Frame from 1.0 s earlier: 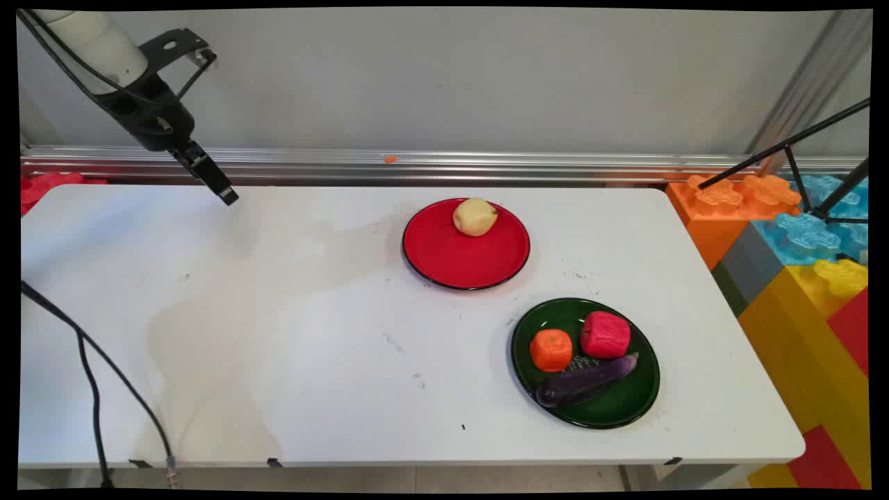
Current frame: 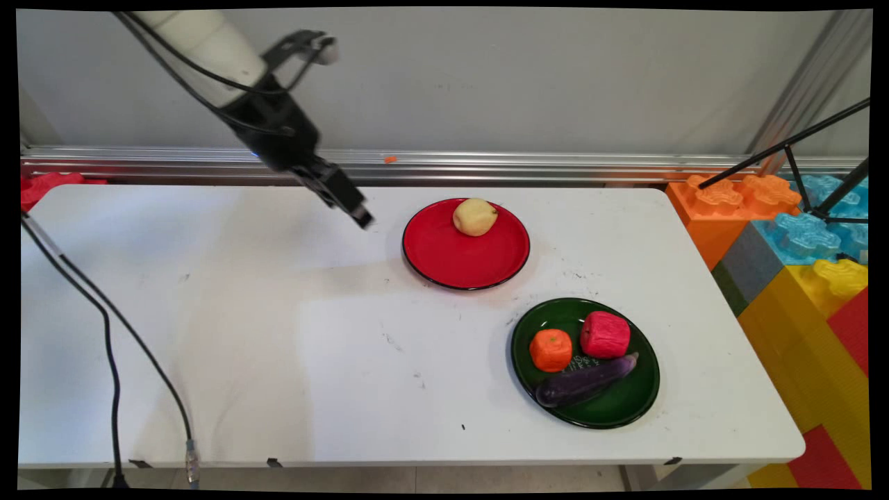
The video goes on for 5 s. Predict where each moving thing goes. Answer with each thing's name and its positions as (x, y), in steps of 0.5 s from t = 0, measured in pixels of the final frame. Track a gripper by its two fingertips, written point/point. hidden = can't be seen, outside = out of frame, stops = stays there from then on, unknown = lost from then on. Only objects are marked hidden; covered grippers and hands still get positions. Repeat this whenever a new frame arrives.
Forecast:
purple eggplant: (583, 382) (583, 382) (583, 382) (583, 382) (583, 382) (583, 382) (587, 384) (592, 386) (604, 378) (611, 349) (563, 311)
black robot gripper: (367, 225)/(361, 212) (459, 272)/(453, 255) (532, 326)/(536, 308) (560, 356)/(560, 333) (581, 382)/(576, 353) (601, 408)/(591, 374) (600, 407)/(588, 377) (599, 404)/(587, 378) (610, 393)/(598, 371) (606, 364)/(597, 344) (533, 323)/(533, 306)

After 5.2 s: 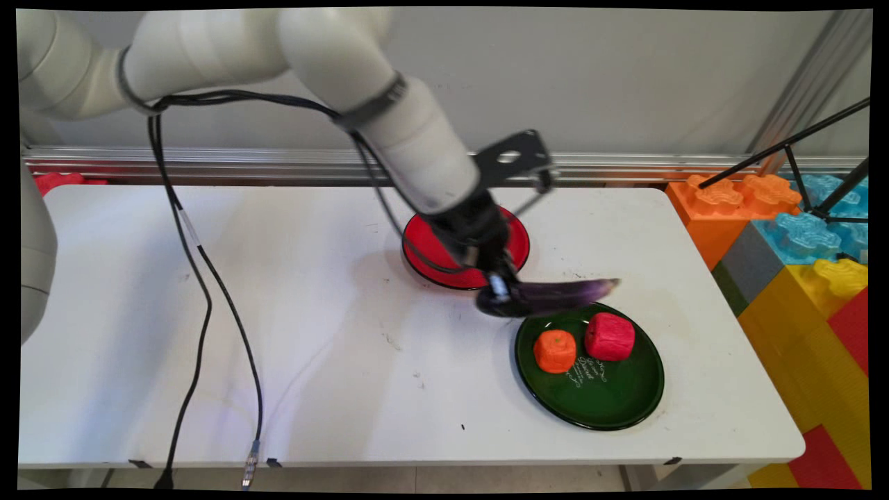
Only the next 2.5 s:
purple eggplant: (543, 296) (475, 286) (438, 302) (410, 318) stops
black robot gripper: (504, 307)/(507, 290) (433, 292)/(443, 276) (399, 304)/(411, 288) (376, 321)/(389, 303) (378, 325)/(390, 305) (377, 329)/(398, 305)

